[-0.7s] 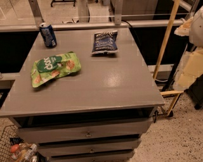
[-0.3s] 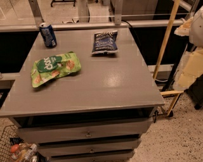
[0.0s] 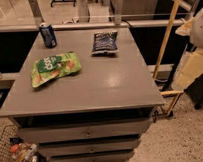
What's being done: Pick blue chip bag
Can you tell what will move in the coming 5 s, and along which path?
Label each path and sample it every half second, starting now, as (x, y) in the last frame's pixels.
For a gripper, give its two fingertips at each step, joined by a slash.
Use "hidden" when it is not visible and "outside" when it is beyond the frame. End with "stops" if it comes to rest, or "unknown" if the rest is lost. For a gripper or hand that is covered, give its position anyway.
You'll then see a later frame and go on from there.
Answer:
blue chip bag: (105, 43) (105, 43) (105, 43) (105, 43) (105, 43) (105, 43) (105, 43) (105, 43) (104, 43) (105, 42) (107, 36)
robot gripper with yellow fingers: (174, 88)/(176, 32) (164, 86)/(174, 40) (154, 78)/(169, 40) (143, 69)/(159, 36) (129, 66)/(146, 35) (118, 64)/(134, 36) (108, 61)/(123, 36) (104, 58)/(116, 38) (104, 54)/(111, 42) (107, 47)/(111, 41) (110, 37)/(113, 31)

